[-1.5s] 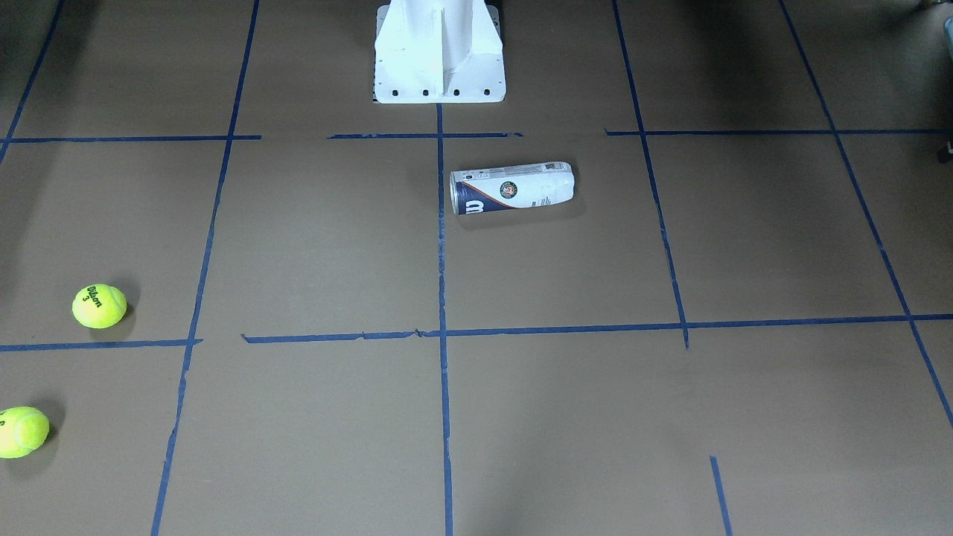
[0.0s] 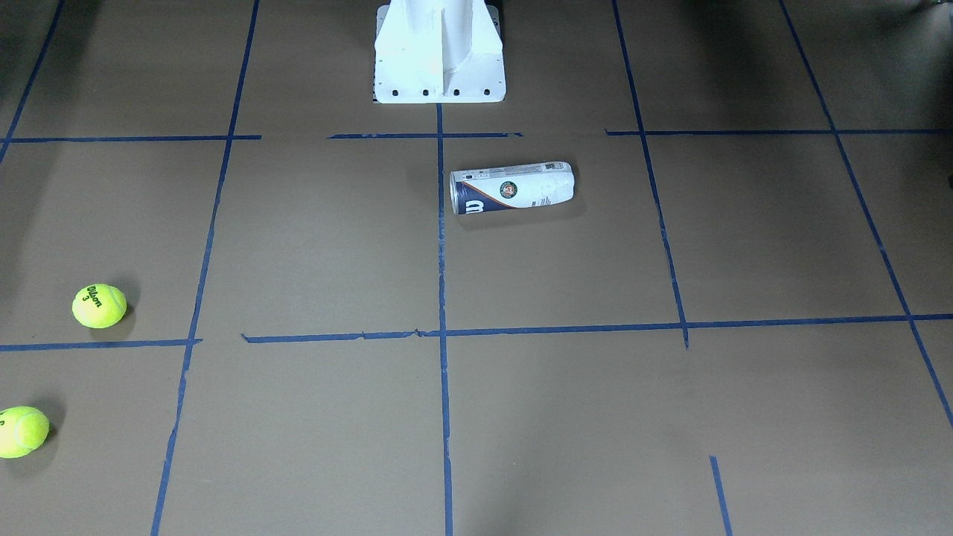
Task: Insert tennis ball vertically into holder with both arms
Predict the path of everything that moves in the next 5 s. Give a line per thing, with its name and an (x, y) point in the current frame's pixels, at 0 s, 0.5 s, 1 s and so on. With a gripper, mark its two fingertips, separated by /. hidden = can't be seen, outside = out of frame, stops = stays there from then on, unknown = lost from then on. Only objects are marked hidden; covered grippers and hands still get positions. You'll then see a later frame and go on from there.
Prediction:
robot's left gripper: outside (890, 238)/(824, 197) (676, 241)/(631, 192) (561, 212)/(528, 168) (503, 203)/(483, 164) (494, 203)/(480, 165) (491, 203)/(478, 165) (483, 210)/(470, 173) (479, 217)/(467, 181) (482, 220)/(471, 185) (482, 219)/(473, 189)

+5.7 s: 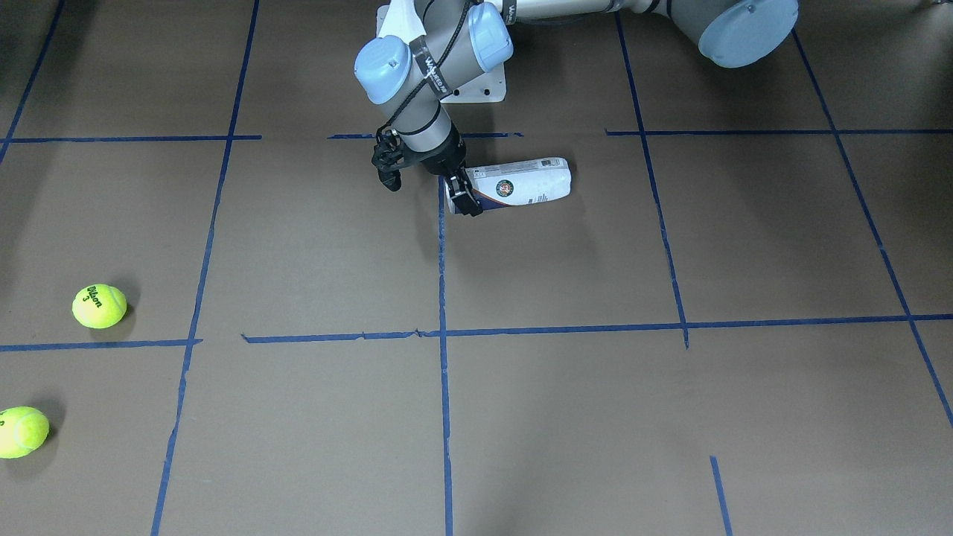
white tennis ball can: (509, 185) (476, 168) (442, 152) (415, 144) (391, 140) (405, 173) (417, 196) (426, 214) (436, 231) (440, 239) (442, 240)
robot's left gripper: (477, 215)/(469, 188) (456, 198)/(448, 170) (416, 173)/(407, 142) (369, 163)/(360, 130) (368, 148)/(356, 112) (388, 172)/(373, 135) (412, 210)/(394, 174) (428, 240)/(408, 206) (434, 249)/(412, 212) (437, 253)/(414, 217) (443, 255)/(419, 217)

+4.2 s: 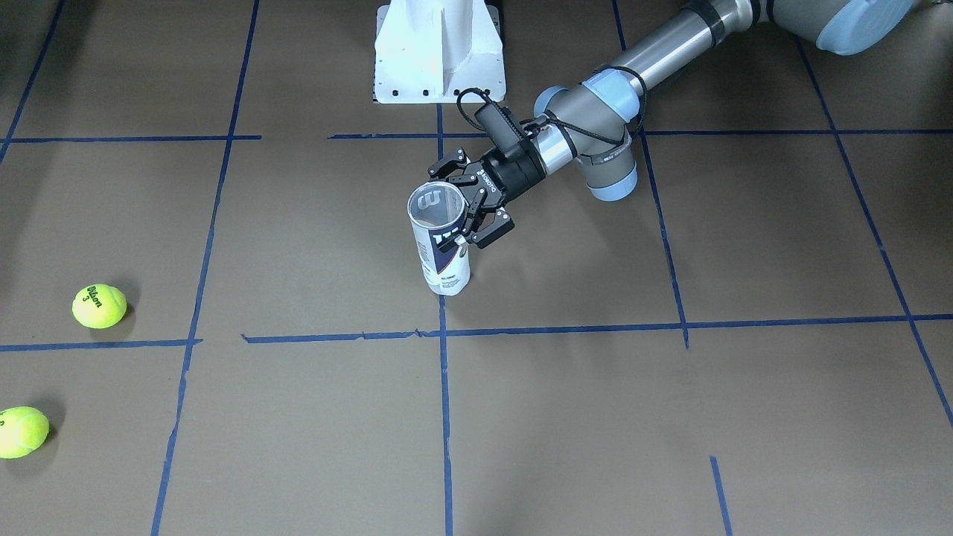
yellow tennis ball with logo: (100, 307) (100, 307) (100, 307) (100, 307) (100, 307) (100, 307) (102, 306) (105, 305) (124, 300) (154, 292) (214, 253)
robot's right gripper: outside outside outside outside outside (75, 288)/(10, 307) (117, 294)/(54, 313) (132, 300)/(73, 318) (134, 308)/(91, 322) (168, 300)/(124, 314) (247, 248)/(201, 259)

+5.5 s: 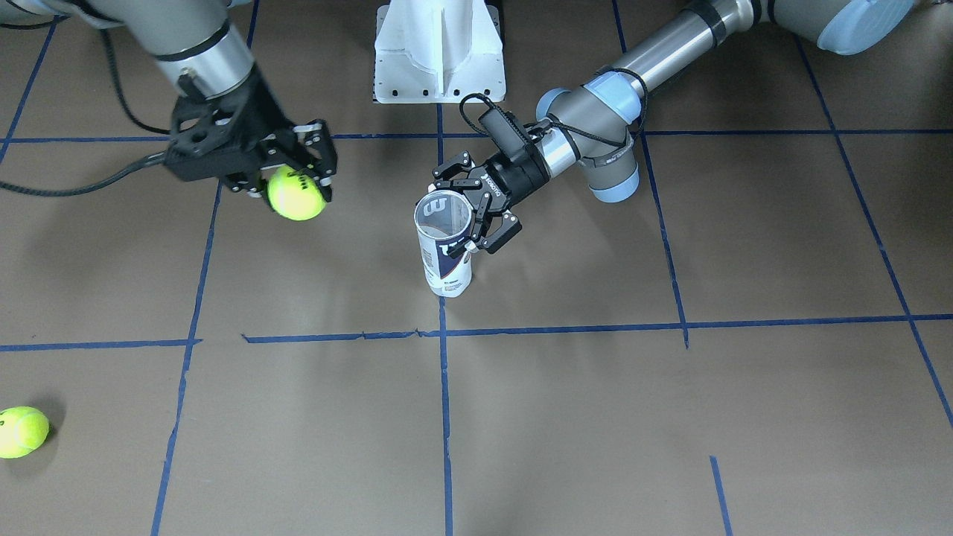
yellow tennis ball with logo: (298, 192) (351, 189) (404, 186) (441, 185) hidden hidden hidden hidden hidden hidden hidden
robot's right gripper: (357, 190)/(310, 197) (434, 195)/(385, 196) (465, 197)/(416, 196) (475, 194)/(412, 193) (476, 192)/(412, 192) (451, 204)/(381, 208) (324, 259)/(250, 271) (190, 325)/(113, 348) (86, 390)/(9, 422) (38, 410)/outside (30, 417)/outside

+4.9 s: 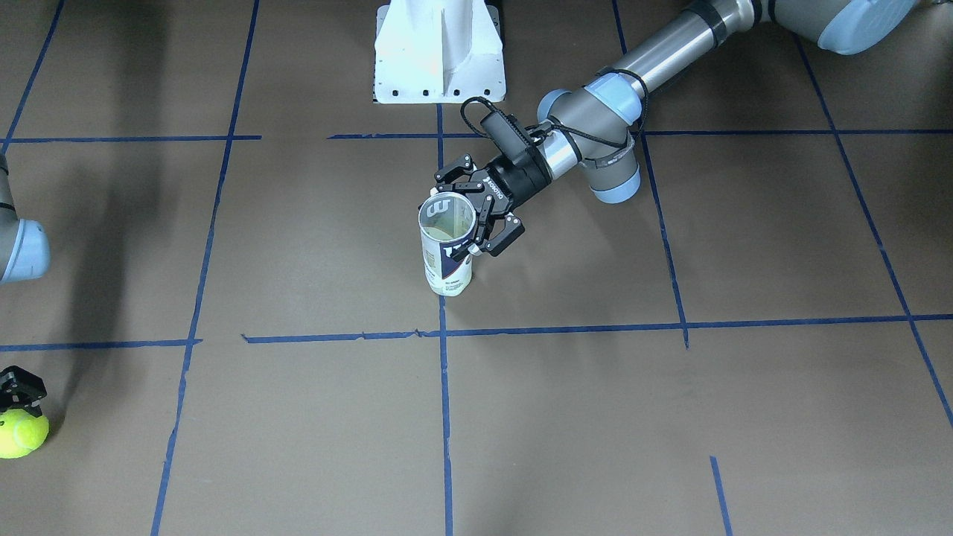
yellow tennis ball: (21, 432) (19, 433) (54, 414) (108, 386) (162, 357) (268, 292) (376, 223) (422, 193) (441, 198) (444, 224) (447, 243)
robot's right gripper: (29, 417)/outside (37, 417)/outside (35, 427)/outside (66, 429)/(10, 451) (169, 368)/(116, 378) (297, 283)/(248, 286) (416, 215)/(368, 212) (462, 186)/(415, 183) (480, 178)/(413, 174) (480, 178)/(413, 176) (433, 201)/(363, 204)

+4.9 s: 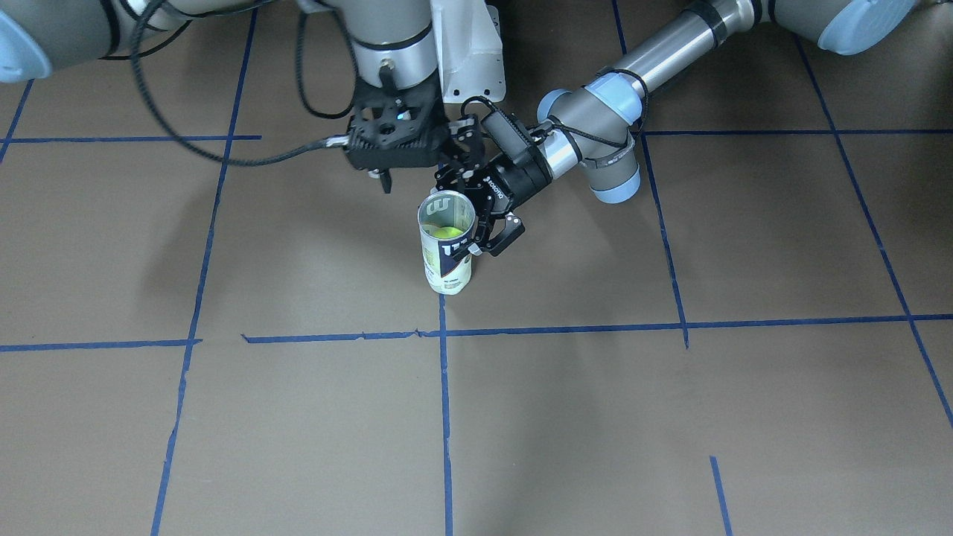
robot's left gripper: (451, 261)/(421, 218) (453, 262)/(422, 218) (455, 251)/(418, 202) (486, 274)/(441, 223) (588, 348)/(534, 304) (774, 400)/(706, 356) (936, 424)/(859, 374) outside outside outside outside
robot's right gripper: (455, 192)/(386, 193) (369, 230)/(298, 237) (294, 262)/(224, 274) (205, 282)/(131, 300) (93, 288)/(12, 311) outside outside outside outside outside outside

